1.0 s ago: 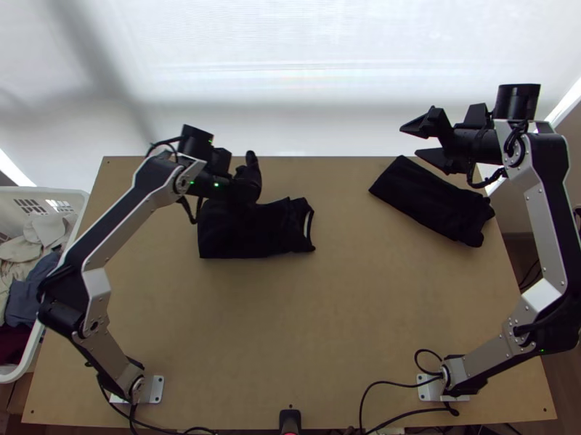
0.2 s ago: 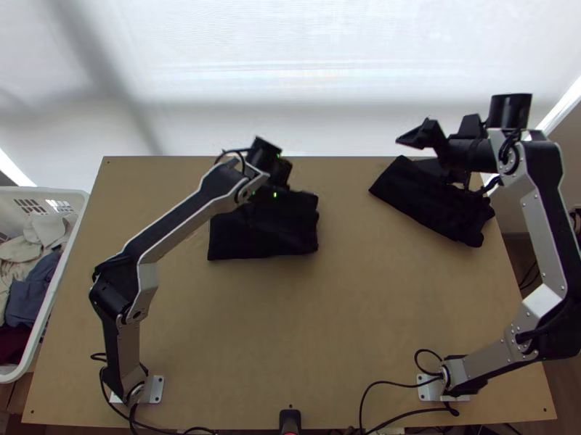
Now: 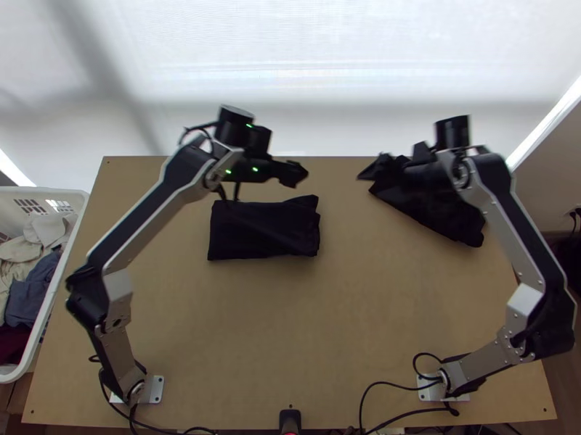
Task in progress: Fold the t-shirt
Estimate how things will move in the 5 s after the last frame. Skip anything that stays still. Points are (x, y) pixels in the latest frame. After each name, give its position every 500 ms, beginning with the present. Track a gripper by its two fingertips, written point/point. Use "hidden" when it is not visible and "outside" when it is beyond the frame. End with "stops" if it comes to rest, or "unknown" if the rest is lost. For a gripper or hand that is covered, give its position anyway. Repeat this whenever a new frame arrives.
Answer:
black t-shirt: (264, 228) (264, 228) (264, 228) (262, 229) (275, 213) (316, 181) (386, 154) (399, 152) (413, 167) (426, 181) (430, 186)
robot's left gripper: (296, 170)/(296, 170) (252, 146)/(252, 146) (236, 144)/(236, 144) (228, 141)/(228, 141) (227, 143)/(227, 143) (226, 142)/(226, 142) (227, 141)/(227, 141) stops
robot's right gripper: (365, 184)/(365, 184) (327, 213)/(327, 213) (316, 224)/(316, 224) (290, 219)/(290, 219) (281, 222)/(281, 222) (322, 162)/(322, 162) (392, 131)/(392, 131) (411, 129)/(411, 129) (432, 152)/(432, 152) (456, 180)/(456, 180) (539, 179)/(539, 179)

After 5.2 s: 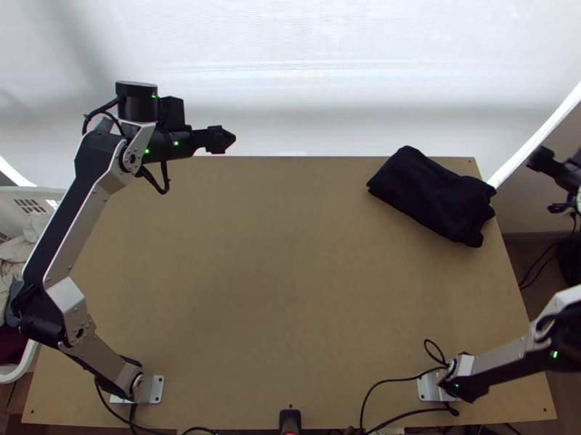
robot's left gripper: (223, 137)/(223, 137) (211, 131)/(211, 131) (208, 129)/(208, 129) (207, 129)/(207, 129) (145, 92)/(145, 92) (48, 136)/(48, 136) (39, 216)/(39, 216) (67, 248)/(67, 248) (93, 254)/(93, 254) (109, 261)/(109, 261) (110, 261)/(110, 261)
robot's right gripper: (548, 156)/(548, 156) (472, 171)/(472, 171) (486, 190)/(486, 190) (480, 146)/(480, 146) (482, 98)/(482, 98) (570, 130)/(570, 130) (520, 219)/(520, 219) (463, 253)/(463, 253) (429, 257)/(429, 257) (422, 262)/(422, 262) (422, 262)/(422, 262)

